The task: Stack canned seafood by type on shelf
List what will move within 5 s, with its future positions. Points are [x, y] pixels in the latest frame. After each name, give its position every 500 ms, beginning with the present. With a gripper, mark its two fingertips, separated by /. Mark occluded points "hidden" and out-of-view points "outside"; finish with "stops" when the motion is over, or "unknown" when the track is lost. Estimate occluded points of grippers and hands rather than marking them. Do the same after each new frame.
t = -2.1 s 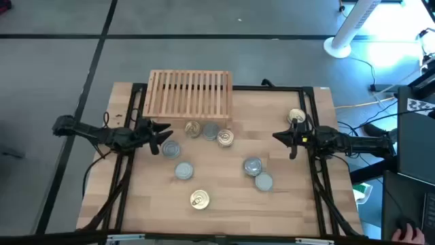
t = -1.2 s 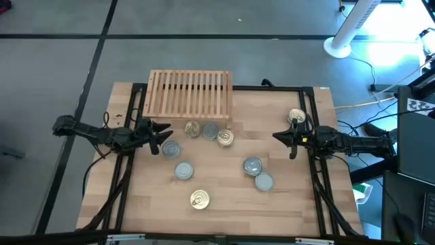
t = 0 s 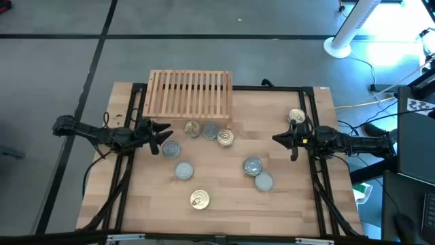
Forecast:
robot's left gripper: [171, 126]/[173, 132] [171, 126]/[173, 132] [171, 126]/[173, 132] [171, 123]/[172, 129] [175, 124]/[176, 131] [179, 127]/[180, 133] [204, 131]/[206, 141] [230, 142]/[232, 153] [238, 153]/[238, 164] [244, 161]/[244, 169] [241, 165]/[241, 167]
robot's right gripper: [272, 138]/[272, 137] [272, 145]/[272, 133] [275, 150]/[273, 134] [272, 152]/[270, 137] [269, 151]/[267, 135] [272, 154]/[267, 140] [274, 164]/[267, 153] [271, 167]/[264, 156] [266, 166]/[260, 156] stops

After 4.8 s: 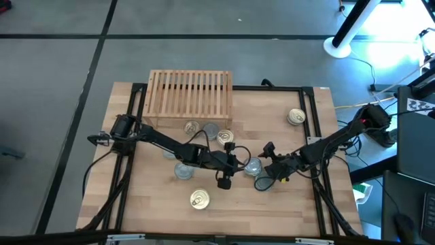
silver seafood can: [253, 166] [253, 166] [252, 167] [249, 168] [250, 168] [250, 169] [249, 165] [247, 161] stops
robot's left gripper: [244, 166]/[243, 169] [240, 168]/[240, 168] [240, 174]/[240, 174] [239, 171]/[239, 171] [244, 171]/[243, 172] [245, 170]/[243, 175] stops

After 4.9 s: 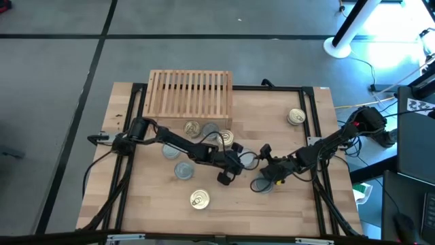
silver seafood can: [247, 159] [247, 159] [246, 164] [246, 162] [245, 160] [245, 159] [245, 158] [245, 158] [242, 154] [237, 138] [233, 104]
robot's left gripper: [242, 167]/[242, 168] [243, 167]/[243, 167] [239, 172]/[239, 172] [238, 171]/[238, 171] [238, 170]/[238, 170] [240, 169]/[240, 169] [240, 169]/[240, 169] [240, 170]/[240, 170] [240, 170]/[240, 171] [232, 162]/[231, 163] [229, 122]/[229, 122]
robot's right gripper: [259, 170]/[254, 159] [258, 167]/[253, 155] [256, 167]/[253, 154] [250, 171]/[250, 157] [245, 169]/[248, 157] [241, 165]/[245, 154] [238, 166]/[242, 156] [239, 161]/[242, 156] [239, 160]/[241, 155] [238, 148]/[239, 144] [237, 106]/[238, 103]

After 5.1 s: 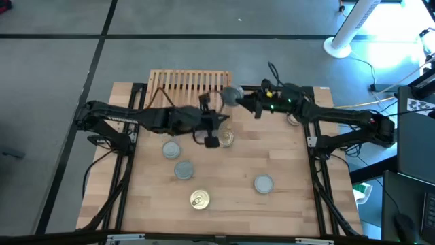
silver seafood can: [232, 96] [222, 86] stops
robot's left gripper: [229, 115]/[229, 115] [223, 87]/[223, 87] [218, 77]/[218, 77] [221, 85]/[221, 85] [220, 85]/[220, 85] [219, 83]/[219, 83] [222, 89]/[223, 89] [225, 92]/[225, 92] [226, 93]/[226, 93] [222, 90]/[222, 90] [220, 91]/[220, 91]
robot's right gripper: [235, 99]/[236, 96] [225, 88]/[226, 88] [223, 87]/[225, 87] [224, 84]/[226, 86] [224, 85]/[227, 86] [224, 84]/[227, 86] [224, 85]/[228, 86] [224, 84]/[228, 86] [224, 85]/[228, 86] [223, 87]/[227, 88] [223, 92]/[226, 93]

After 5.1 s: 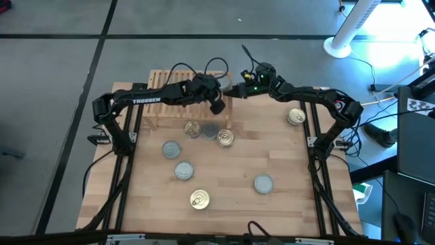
robot's left gripper: [219, 91]/[219, 91] [221, 97]/[221, 97] [220, 114]/[220, 114] [224, 139]/[224, 139] [224, 142]/[224, 146] [225, 143]/[223, 150] [225, 143]/[223, 150] [224, 144]/[223, 148] [223, 147]/[223, 148] [225, 149]/[225, 149] [225, 151]/[225, 151]
robot's right gripper: [224, 94]/[225, 94] [228, 100]/[227, 99] [246, 96]/[242, 91] [258, 117]/[259, 106] [255, 142]/[255, 130] [252, 150]/[251, 138] [247, 155]/[246, 143] [245, 156]/[244, 144] [242, 156]/[242, 144] [243, 156]/[241, 145] [238, 156]/[236, 145]

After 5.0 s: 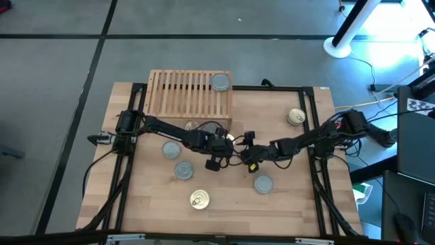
robot's right gripper: [238, 156]/[236, 145] [239, 157]/[237, 147] [239, 159]/[237, 149] [238, 157]/[236, 146] [238, 159]/[236, 149] [237, 156]/[235, 147] [233, 158]/[233, 147] [232, 155]/[232, 149] [232, 154]/[232, 151] [232, 156]/[231, 154] [232, 157]/[231, 148]

